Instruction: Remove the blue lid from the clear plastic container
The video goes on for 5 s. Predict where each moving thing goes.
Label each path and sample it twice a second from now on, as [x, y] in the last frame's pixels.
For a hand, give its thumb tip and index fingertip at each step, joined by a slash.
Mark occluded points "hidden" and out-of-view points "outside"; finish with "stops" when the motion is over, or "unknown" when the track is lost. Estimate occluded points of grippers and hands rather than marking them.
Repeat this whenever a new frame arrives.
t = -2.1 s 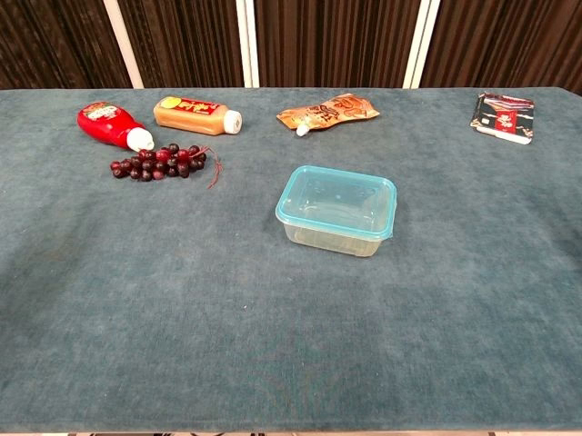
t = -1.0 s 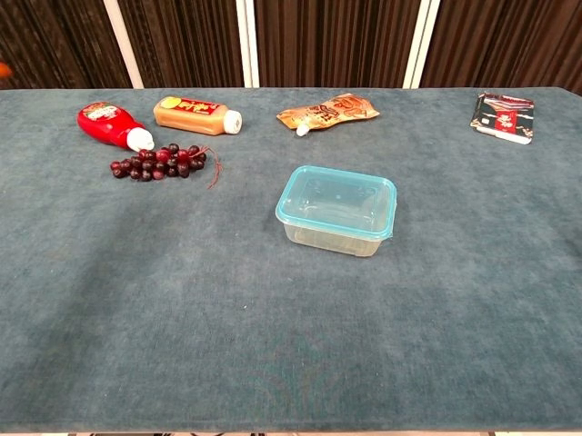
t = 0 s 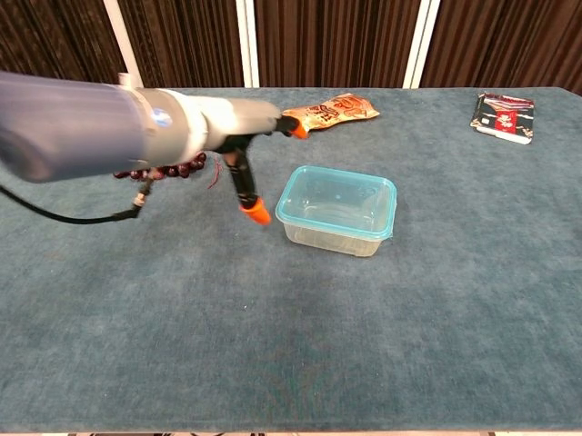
blue plastic lid: [337, 201] [337, 201] [338, 201] [344, 203] [351, 213] [359, 222] [362, 224] stops
clear plastic container: [336, 213] [336, 213] [338, 214] [343, 216] [349, 227] [357, 236] [360, 239] stops
left robot hand: [267, 222]/[304, 136] [311, 241]/[344, 163] [324, 245]/[355, 169] [328, 245]/[365, 168] [327, 256]/[379, 178] [335, 265]/[389, 187] [340, 268]/[390, 191] [337, 269]/[389, 193] [336, 272]/[387, 196] [338, 272]/[389, 196] [341, 272]/[391, 195]
right robot hand: outside outside outside outside outside [533, 275]/[519, 148] [443, 281]/[438, 157] [413, 273]/[417, 156] [410, 272]/[418, 157] [411, 274]/[420, 160] [411, 277]/[420, 164]

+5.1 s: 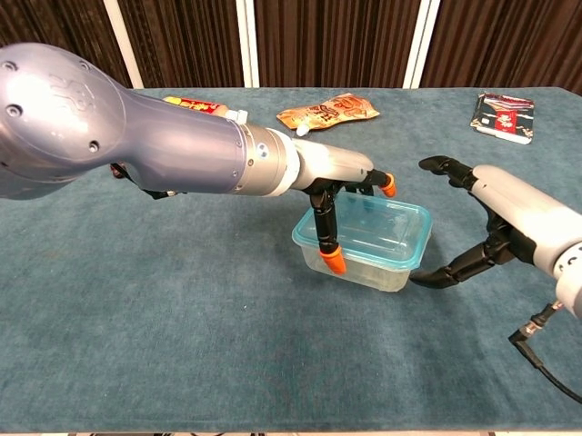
blue plastic lid: [364, 228] [366, 233] [369, 233] [368, 231] [368, 229] [366, 227] [363, 226] [362, 225] [365, 221] [368, 210] [382, 201]
clear plastic container: [362, 243] [365, 247] [367, 249] [366, 247] [367, 247] [365, 248] [362, 247] [362, 251] [365, 251] [369, 243] [383, 250]
left robot hand: [342, 272]/[391, 195] [346, 276]/[395, 199] [349, 278]/[397, 201] [345, 277]/[396, 202] [345, 278]/[396, 203] [341, 278]/[396, 205] [340, 278]/[397, 205] [346, 282]/[402, 210] [351, 283]/[405, 205] [351, 273]/[405, 189] [339, 265]/[399, 181]
right robot hand: [411, 278]/[420, 164] [408, 278]/[419, 164] [408, 280]/[423, 170] [408, 271]/[430, 164] [409, 262]/[433, 155] [405, 254]/[432, 145] [398, 249]/[426, 140] [395, 241]/[423, 132] [401, 233]/[429, 122] [416, 211]/[419, 177] [426, 204]/[427, 186]

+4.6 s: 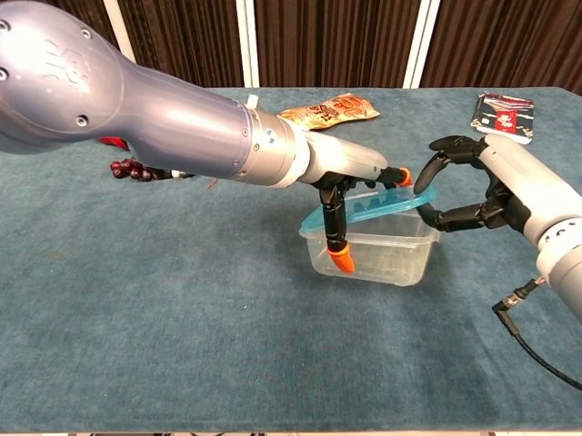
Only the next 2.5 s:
blue plastic lid: [368, 207] [386, 199] [402, 187] [440, 168] [472, 169] [462, 184]
clear plastic container: [370, 242] [387, 253] [383, 279] [381, 286] stops
left robot hand: [351, 271]/[406, 186] [336, 263]/[397, 180] [317, 209]/[377, 125] [301, 170]/[357, 84] [266, 139]/[323, 47] [203, 139]/[269, 34]
right robot hand: [419, 205]/[416, 191] [427, 203]/[430, 185] [433, 166]/[435, 160] [451, 134]/[453, 127] [488, 119]/[509, 65] [550, 130]/[570, 61]

